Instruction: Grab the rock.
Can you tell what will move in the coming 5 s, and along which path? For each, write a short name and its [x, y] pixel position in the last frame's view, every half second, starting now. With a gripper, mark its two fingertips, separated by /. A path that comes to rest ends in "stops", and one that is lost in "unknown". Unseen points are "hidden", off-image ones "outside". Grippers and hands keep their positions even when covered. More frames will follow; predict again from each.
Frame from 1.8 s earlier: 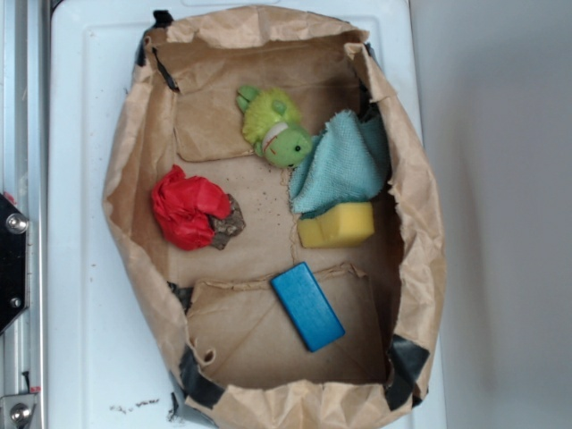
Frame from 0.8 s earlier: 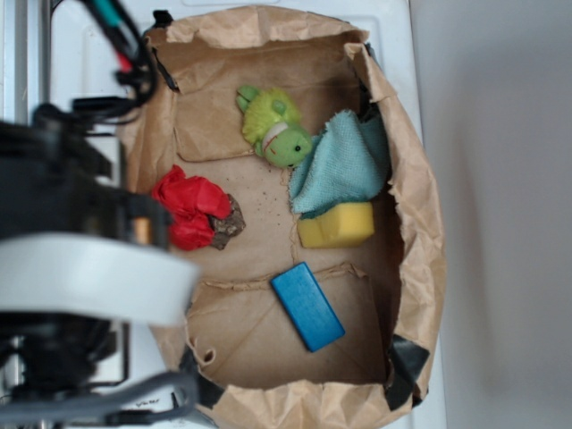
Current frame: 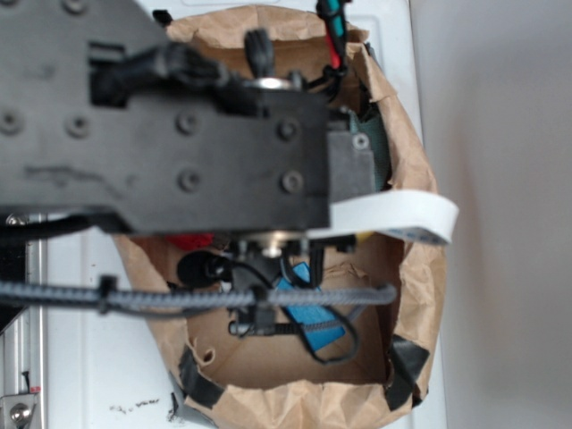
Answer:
black gripper: [252, 125]/[244, 284] [258, 125]/[250, 277] [259, 125]/[251, 275] [261, 140]/[250, 282] [262, 155]/[249, 289] [262, 168]/[242, 295] [261, 179]/[232, 300] [260, 188]/[223, 303] [255, 197]/[224, 316] [260, 186]/[237, 311] [266, 154]/[250, 290]

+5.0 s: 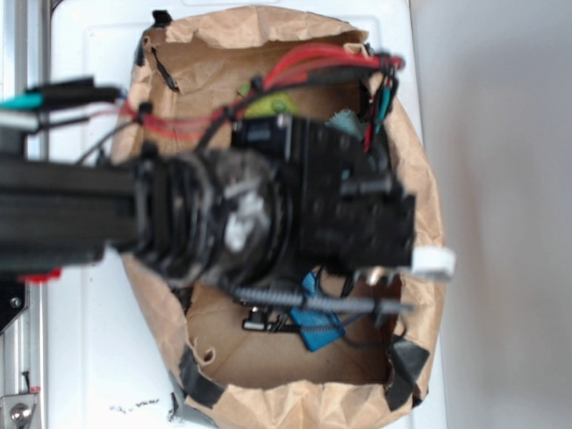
black gripper: [266, 154]/[250, 290] [251, 140]/[242, 277] [234, 146]/[225, 277] [231, 151]/[224, 276] [231, 156]/[224, 276] [227, 160]/[221, 277] [224, 165]/[221, 276] [222, 186]/[220, 258] [222, 195]/[220, 250] [222, 198]/[220, 248] [233, 198]/[230, 254]

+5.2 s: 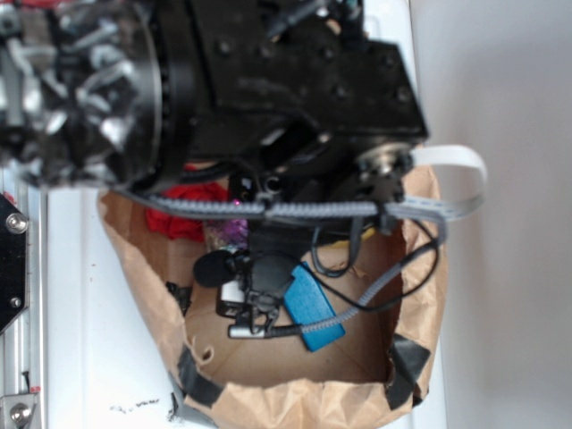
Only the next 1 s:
brown rock: [230, 227] [246, 228] [253, 213]
black gripper: [239, 198]/[235, 256] [255, 196]/[254, 260] [264, 181]/[266, 247]

